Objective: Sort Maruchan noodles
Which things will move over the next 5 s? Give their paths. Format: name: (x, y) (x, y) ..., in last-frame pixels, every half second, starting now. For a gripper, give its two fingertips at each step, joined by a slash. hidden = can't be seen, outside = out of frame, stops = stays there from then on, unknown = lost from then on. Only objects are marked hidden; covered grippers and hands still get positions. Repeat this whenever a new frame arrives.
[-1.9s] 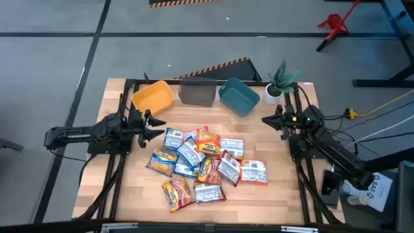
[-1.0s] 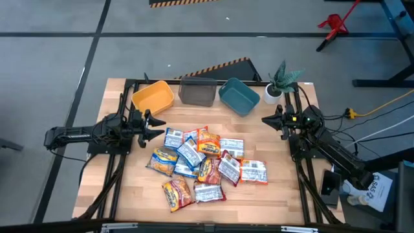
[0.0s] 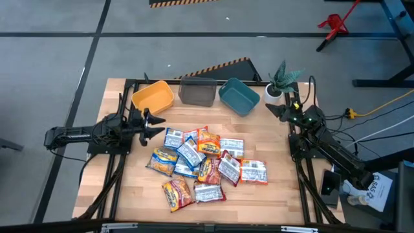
robot's left gripper: (166, 121)/(165, 128) (155, 100)/(156, 106) (138, 91)/(135, 96) (136, 94)/(131, 100) (161, 103)/(162, 106) (164, 113)/(167, 116) (171, 125)/(176, 130) (178, 135)/(184, 141) (187, 145)/(192, 151) (188, 151)/(191, 155) (187, 151)/(190, 153)
robot's right gripper: (266, 104)/(266, 104) (274, 97)/(274, 97) (284, 90)/(284, 89) (284, 88)/(284, 88) (276, 94)/(275, 93) (275, 98)/(273, 97) (264, 105)/(264, 102) stops

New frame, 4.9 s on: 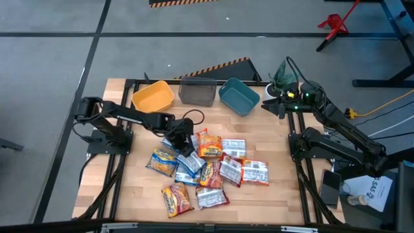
blue noodle packet, label side up: (191, 161) (179, 135) (166, 109) (157, 93) (156, 95) (158, 97) (157, 99) stops
orange and yellow noodle packet: (210, 146) (210, 142) (211, 139) (211, 137) stops
robot's left gripper: (187, 152)/(190, 155) (187, 139)/(190, 140) (164, 107)/(168, 107) (145, 88)/(149, 87) (148, 97)/(152, 95) (149, 95)/(154, 93) (153, 96)/(160, 92) (150, 92)/(158, 90) (158, 121)/(166, 123) (163, 129)/(171, 132) (168, 136)/(175, 138)

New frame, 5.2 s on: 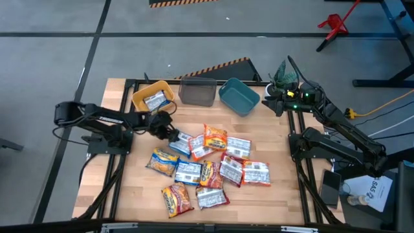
blue noodle packet, label side up: (182, 144) (185, 146) (186, 145) (185, 131) (183, 117) (179, 104) (163, 98) (157, 98) stops
orange noodle packet, label side up: (202, 146) (204, 147) (206, 148) (206, 144) (206, 140) stops
robot's left gripper: (174, 139)/(180, 140) (178, 143)/(181, 143) (181, 141)/(182, 141) (183, 134)/(183, 134) (180, 117)/(180, 117) (169, 103)/(169, 103) (154, 97)/(154, 97) (149, 98)/(149, 98) (148, 99)/(149, 99) (146, 100)/(149, 99) (145, 99)/(150, 97)

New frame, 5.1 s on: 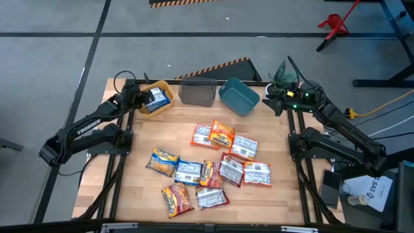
blue and yellow noodle packet: (162, 162) (162, 162) (162, 162) (162, 162) (162, 162) (162, 162) (162, 162) (163, 163) (167, 166) (173, 165) (179, 159)
blue noodle packet, label side up: (188, 173) (188, 173) (188, 173) (188, 173) (188, 173) (188, 173) (188, 173) (188, 173) (190, 173) (197, 173) (202, 170)
orange noodle packet, label side up: (257, 174) (257, 174) (257, 174) (257, 174) (257, 174) (257, 174) (257, 174) (257, 174) (257, 174) (261, 175) (266, 175)
dark red noodle packet, label side up: (231, 170) (231, 170) (231, 170) (231, 170) (231, 170) (231, 170) (231, 170) (231, 170) (232, 170) (237, 170) (241, 171)
red and yellow noodle packet: (212, 175) (212, 175) (212, 175) (212, 175) (212, 175) (212, 175) (212, 175) (212, 175) (213, 175) (218, 175) (223, 175)
robot's left gripper: (145, 99)/(150, 97) (148, 97)/(154, 95) (145, 99)/(151, 96) (143, 96)/(149, 93) (162, 110)/(167, 109) (153, 141)/(159, 144) (150, 148)/(156, 151) (154, 158)/(160, 159) (160, 162)/(165, 164) (167, 161)/(169, 161) (174, 153)/(174, 153)

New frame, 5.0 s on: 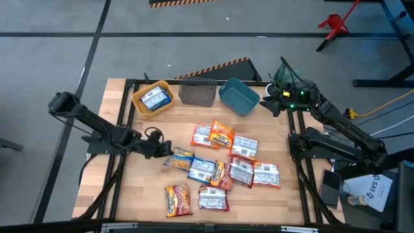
blue and yellow noodle packet: (179, 159) (183, 132) (172, 99) (160, 93) (156, 96) stops
robot's left gripper: (174, 153)/(174, 153) (175, 129)/(175, 129) (163, 101)/(163, 101) (154, 94)/(154, 94) (149, 95)/(149, 95) (148, 95)/(148, 95) (147, 95)/(148, 93) (145, 95)/(149, 93) (145, 95)/(149, 93) (143, 83)/(147, 81) (155, 79)/(158, 80)
robot's right gripper: (260, 103)/(263, 99) (260, 102)/(263, 99) (260, 102)/(263, 98) (260, 101)/(264, 98) (260, 100)/(264, 97) (260, 100)/(264, 97) (260, 100)/(264, 97) (260, 100)/(264, 97) (260, 101)/(264, 97) (260, 100)/(264, 97) (250, 110)/(253, 105)

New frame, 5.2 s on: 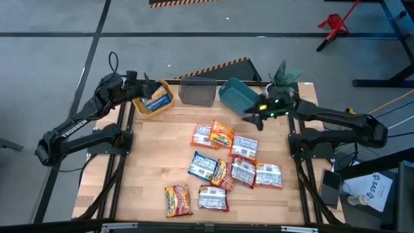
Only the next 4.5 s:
blue noodle packet, label side up: (203, 166) (203, 166) (203, 166) (203, 166) (203, 167) (204, 168) (205, 171) (206, 172) (208, 173) (209, 174)
red and yellow noodle packet: (223, 175) (223, 175) (223, 175) (223, 175) (223, 175) (224, 176) (225, 177) (227, 178) (230, 179) (232, 180)
robot's left gripper: (160, 83)/(162, 83) (171, 100)/(173, 102) (180, 130)/(183, 133) (186, 143)/(190, 145) (195, 154)/(199, 157) (194, 160)/(199, 162) (197, 158)/(201, 161) (200, 164)/(205, 167) (202, 164)/(205, 165) (204, 160)/(204, 160)
robot's right gripper: (241, 120)/(243, 114) (228, 130)/(229, 121) (230, 130)/(231, 121) (231, 131)/(233, 122) stops

